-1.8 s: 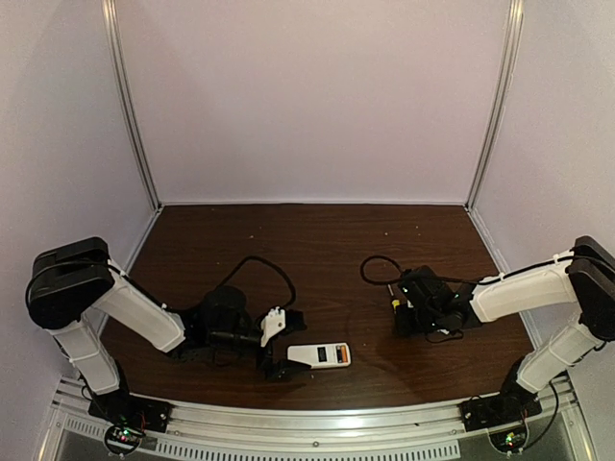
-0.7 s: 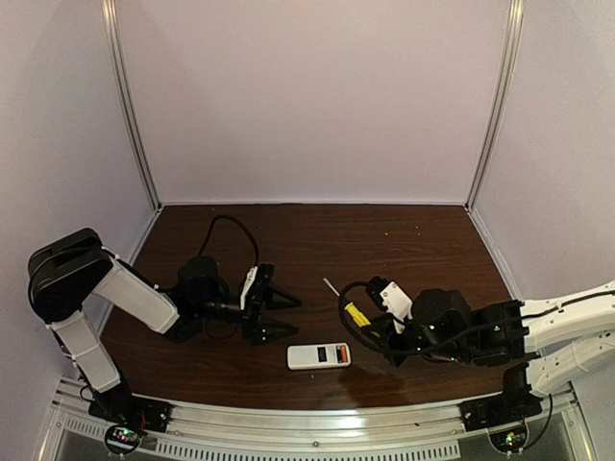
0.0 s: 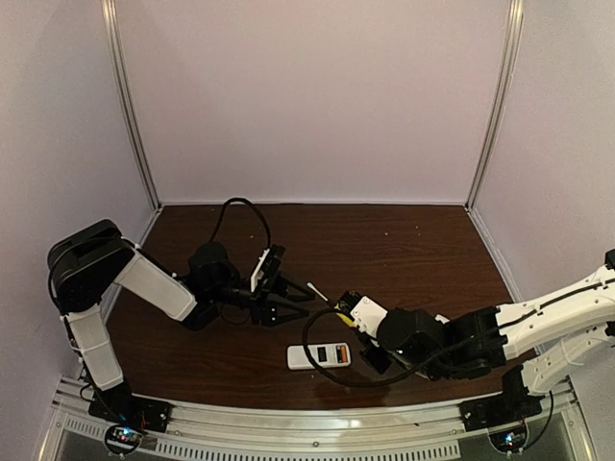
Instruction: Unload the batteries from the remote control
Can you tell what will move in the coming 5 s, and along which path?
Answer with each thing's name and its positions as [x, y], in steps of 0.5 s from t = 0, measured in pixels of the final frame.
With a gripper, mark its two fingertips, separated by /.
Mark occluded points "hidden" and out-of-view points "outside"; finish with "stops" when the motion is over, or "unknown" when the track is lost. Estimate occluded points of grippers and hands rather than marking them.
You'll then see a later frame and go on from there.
yellow-handled screwdriver: [337, 309] [332, 311] [330, 314] [330, 315] [331, 316] [323, 321] [315, 302] [308, 286] [304, 284] stops
left gripper: [309, 313]/[315, 297] [313, 308]/[315, 300] [314, 306]/[315, 303] [314, 306]/[315, 303] [313, 307]/[314, 304] [305, 311]/[306, 307] [294, 295]/[295, 291] [286, 281]/[286, 277] [283, 280]/[283, 276] stops
right gripper: [348, 327]/[356, 320] [343, 329]/[351, 321] [341, 331]/[349, 323] [344, 336]/[351, 322] [366, 347]/[350, 319] [361, 339]/[337, 308] [340, 319]/[327, 299] [319, 303]/[315, 292] [306, 295]/[307, 287] stops

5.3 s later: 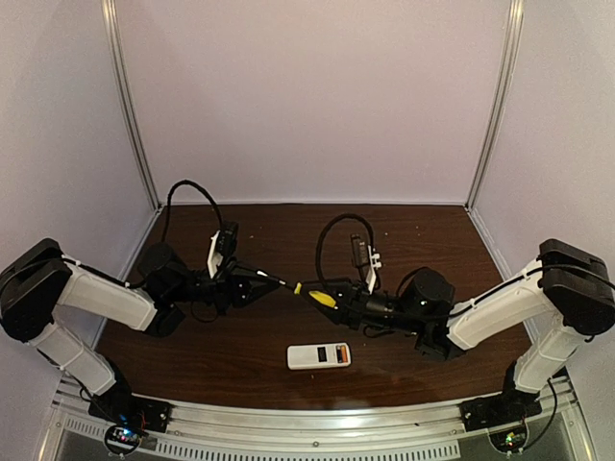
yellow-handled screwdriver: [301, 289] [300, 289] [299, 289] [299, 290] [309, 284] [335, 276] [361, 280] [362, 274] stops
left gripper: [280, 284]/[280, 280] [278, 285]/[278, 281] [278, 285]/[278, 281] [277, 287]/[279, 275] [276, 286]/[277, 259] [280, 286]/[275, 255] [285, 292]/[275, 269] [289, 330]/[279, 301] [291, 358]/[282, 324] [292, 370]/[284, 337] [299, 371]/[293, 339]
right gripper: [302, 293]/[303, 283] [297, 294]/[299, 286] [297, 294]/[299, 284] [297, 294]/[299, 285] [306, 287]/[309, 278] [331, 279]/[334, 271] [358, 282]/[360, 275] [358, 275]/[360, 270] stops

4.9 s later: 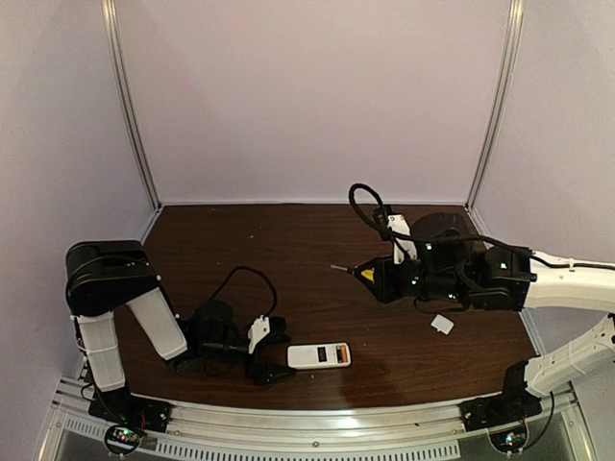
yellow-handled screwdriver: [359, 272] [362, 273] [367, 275] [377, 275] [384, 276] [390, 277] [388, 284] [373, 299] [363, 305] [360, 302] [357, 298]
white remote control: [319, 356] [319, 356] [319, 356] [322, 353] [318, 336] [313, 315] [321, 305] [315, 320] [312, 315] stops
orange battery: [344, 354] [344, 354] [344, 354] [347, 352] [342, 333] [336, 310] [343, 300] [339, 317] [336, 310] stops
left gripper: [297, 371]/[291, 339] [304, 370]/[300, 340] [313, 368]/[309, 340] [318, 365]/[316, 340] [314, 349]/[311, 324] [310, 329]/[305, 304] [317, 320]/[312, 295] [307, 335]/[305, 309] [306, 329]/[303, 304] stops
right gripper: [353, 273]/[355, 268] [356, 275]/[358, 270] [361, 277]/[363, 271] [371, 276]/[373, 270] [378, 277]/[380, 271] [383, 278]/[385, 273] [381, 286]/[382, 281] [367, 302]/[367, 297] [355, 309]/[355, 304] [353, 305]/[353, 300] [351, 301]/[351, 296]

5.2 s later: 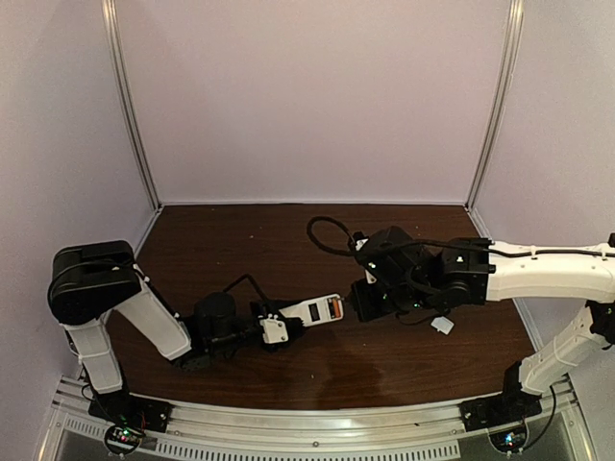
yellow-handled screwdriver: [357, 297] [354, 300] [353, 305] [355, 312] [357, 318] [358, 318] [359, 313] [350, 312] [356, 315] [358, 325] [358, 327]
white remote control: [311, 312] [310, 313] [310, 315] [311, 320] [312, 325] [313, 325] [315, 324] [313, 322] [314, 323] stops
orange battery: [336, 307] [335, 308] [334, 311] [334, 316] [335, 322] [337, 324] [339, 322] [336, 320] [338, 321] [352, 346] [375, 358]
left gripper: [306, 327]/[301, 302] [306, 328]/[300, 303] [306, 330]/[301, 305] [309, 334]/[303, 309] [312, 337]/[306, 313] [314, 338]/[309, 314] stops
right gripper: [351, 300]/[351, 295] [348, 303]/[348, 298] [346, 308]/[346, 303] [348, 314]/[348, 310] [349, 321]/[349, 316] [350, 321]/[350, 316] [352, 316]/[352, 311] [344, 315]/[344, 310] [350, 317]/[351, 313] [352, 327]/[353, 322] [353, 329]/[354, 325]

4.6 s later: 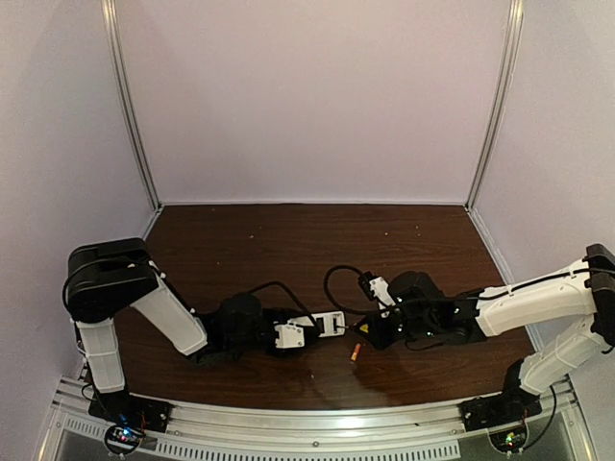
yellow-handled screwdriver: [358, 327] [358, 327] [371, 311] [402, 312] [397, 316] [389, 317] [383, 320] [380, 324] [378, 329] [372, 331] [370, 328]
orange battery: [356, 352] [379, 359] [398, 365] [413, 368] [427, 372] [438, 375] [446, 377] stops
left gripper: [317, 338]/[311, 314] [317, 338]/[311, 314] [317, 338]/[311, 314] [316, 340]/[311, 316] [311, 347]/[310, 320] [307, 351]/[309, 323] [314, 345]/[315, 317] [318, 342]/[319, 315] stops
right gripper: [353, 329]/[354, 325] [354, 329]/[355, 325] [366, 314]/[367, 309] [395, 315]/[396, 310] [391, 318]/[391, 313] [383, 319]/[385, 313] [378, 322]/[380, 316] [375, 326]/[377, 320] [372, 331]/[374, 325] [366, 333]/[368, 327] [364, 330]/[366, 325]

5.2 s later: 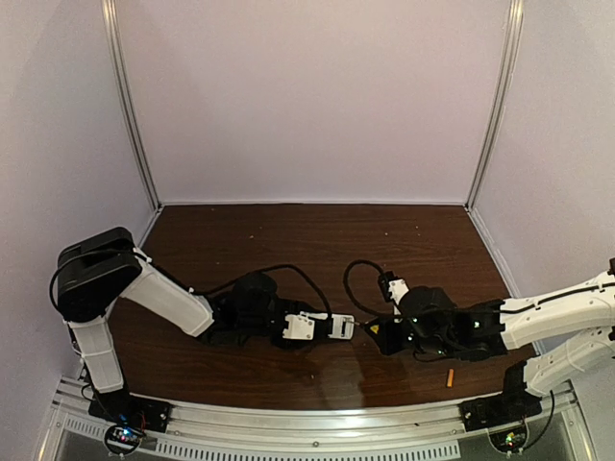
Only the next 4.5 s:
yellow-handled screwdriver: [370, 327] [366, 328] [365, 328] [362, 326] [359, 322] [357, 321] hidden hidden hidden hidden
right gripper: [363, 328]/[365, 324] [359, 329]/[361, 325] [358, 329]/[360, 325] [357, 327]/[358, 322] [352, 323]/[353, 318] [351, 321]/[352, 316] [352, 320]/[353, 315] [351, 320]/[352, 315] [347, 319]/[348, 314] [353, 318]/[354, 313]

